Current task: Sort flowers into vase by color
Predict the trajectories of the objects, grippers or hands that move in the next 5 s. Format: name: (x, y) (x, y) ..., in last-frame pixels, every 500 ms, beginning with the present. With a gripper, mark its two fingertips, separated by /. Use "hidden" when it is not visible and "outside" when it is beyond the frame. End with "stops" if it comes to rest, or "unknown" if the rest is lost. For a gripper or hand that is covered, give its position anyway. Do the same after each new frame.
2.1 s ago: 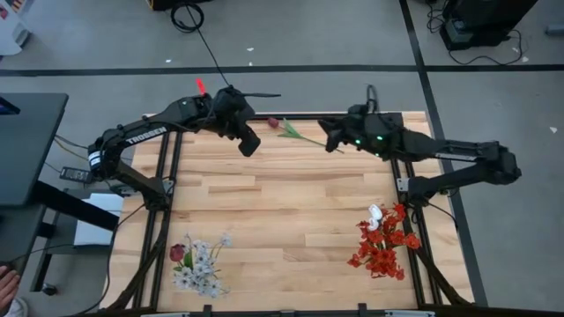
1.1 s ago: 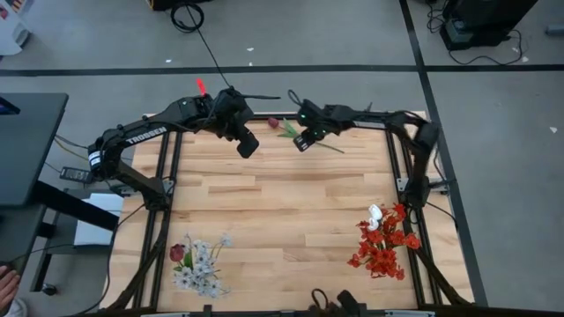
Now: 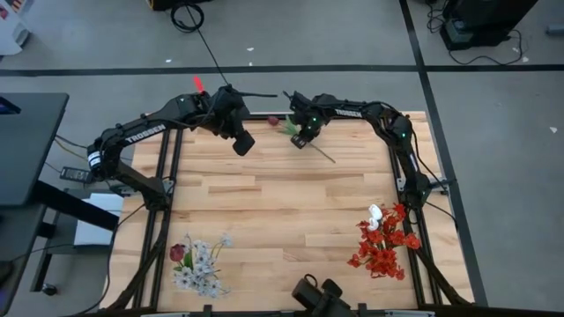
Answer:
red tulip with green stem: (299, 137) (267, 115) (247, 104) (244, 107) (243, 111) (231, 113) (213, 114) (211, 115) (222, 120) (220, 133) (196, 153)
robot's left gripper: (242, 130)/(251, 140) (230, 117)/(237, 127) (233, 105)/(236, 117) (240, 106)/(241, 118) (245, 108)/(246, 112) (248, 113)/(248, 113) (218, 118)/(218, 118) (213, 117)/(213, 118) (228, 125)/(229, 126) (217, 134)/(217, 134) (199, 157)/(199, 157)
robot's right gripper: (304, 142)/(304, 142) (271, 124)/(271, 124) (247, 116)/(247, 116) (245, 122)/(245, 122) (243, 129)/(244, 128) (243, 136)/(246, 132) (269, 130)/(272, 127) (339, 135)/(340, 130) (355, 168)/(355, 164) (358, 175)/(357, 171) (357, 176)/(356, 171)

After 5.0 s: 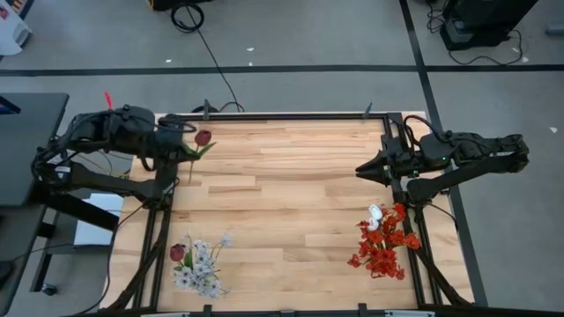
red tulip with green stem: (196, 153) (167, 187) (129, 212) (137, 219) (154, 229) (166, 245) (175, 257) (182, 263) (179, 269) (165, 293) (165, 293)
robot's left gripper: (199, 157)/(199, 157) (178, 189)/(178, 189) (130, 224)/(130, 224) (141, 225)/(141, 225) (159, 240)/(159, 240) (169, 254)/(168, 255) (178, 264)/(177, 265) (184, 270)/(177, 272) (185, 268)/(170, 273) (194, 257)/(172, 267) (192, 233)/(172, 245)

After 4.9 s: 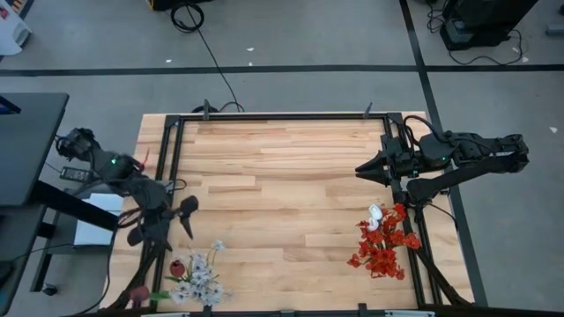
robot's left gripper: (192, 239)/(172, 251) (195, 197)/(182, 213) (207, 166)/(203, 178) (212, 160)/(211, 168) (179, 163)/(179, 163) (199, 173)/(199, 173) (216, 189)/(216, 189) (215, 201)/(215, 202) (220, 189)/(220, 190) stops
robot's right gripper: (356, 176)/(356, 171) (356, 176)/(356, 171) (356, 176)/(356, 171) (356, 176)/(356, 171) (356, 176)/(356, 171) (355, 176)/(355, 172) (355, 176)/(355, 171) (355, 175)/(354, 170) (355, 175)/(354, 170) (355, 175)/(354, 170) (354, 155)/(354, 151)

